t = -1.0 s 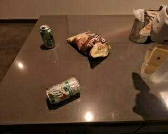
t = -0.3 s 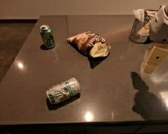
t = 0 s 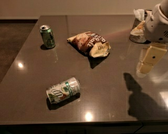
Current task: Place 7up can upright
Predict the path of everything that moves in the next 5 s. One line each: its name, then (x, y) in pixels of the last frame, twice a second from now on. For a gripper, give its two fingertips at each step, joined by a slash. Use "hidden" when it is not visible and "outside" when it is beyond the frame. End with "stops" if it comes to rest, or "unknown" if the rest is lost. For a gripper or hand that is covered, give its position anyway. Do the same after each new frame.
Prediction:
white 7up can: (63, 91) (63, 91) (63, 91) (63, 91) (63, 91) (63, 91) (63, 91) (64, 90) (66, 88) (68, 81) (70, 74)
robot gripper with yellow fingers: (140, 76)/(131, 33) (126, 86)/(111, 38) (108, 102)/(88, 49) (92, 110)/(71, 60) (79, 113)/(60, 67) (73, 116)/(55, 72) (68, 115)/(53, 75) (65, 110)/(54, 77) (63, 100)/(59, 81) (64, 91)/(61, 74) (64, 82)/(61, 65)

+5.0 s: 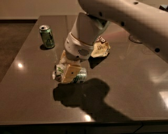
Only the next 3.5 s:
white 7up can: (70, 74) (72, 70) (75, 67) (75, 68) (76, 68) (77, 70) (78, 71) (78, 72)
robot gripper with yellow fingers: (64, 82)/(61, 65) (66, 76)/(65, 60) (68, 71)/(70, 56) (69, 70)/(73, 56) (70, 70)/(76, 57) (71, 72)/(76, 58) (73, 75)/(77, 60) (73, 76)/(78, 61)

